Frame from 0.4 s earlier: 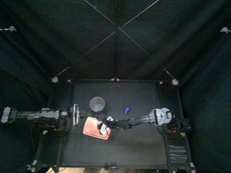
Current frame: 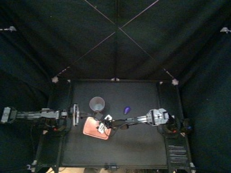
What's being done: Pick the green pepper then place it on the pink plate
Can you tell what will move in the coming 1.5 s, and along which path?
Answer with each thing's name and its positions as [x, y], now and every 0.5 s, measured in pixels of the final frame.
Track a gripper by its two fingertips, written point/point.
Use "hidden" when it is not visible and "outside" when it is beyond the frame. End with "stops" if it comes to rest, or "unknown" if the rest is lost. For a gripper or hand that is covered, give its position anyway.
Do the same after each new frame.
right gripper: [97, 128]/[102, 123] [96, 130]/[101, 122] [103, 129]/[106, 121] [110, 128]/[111, 120]

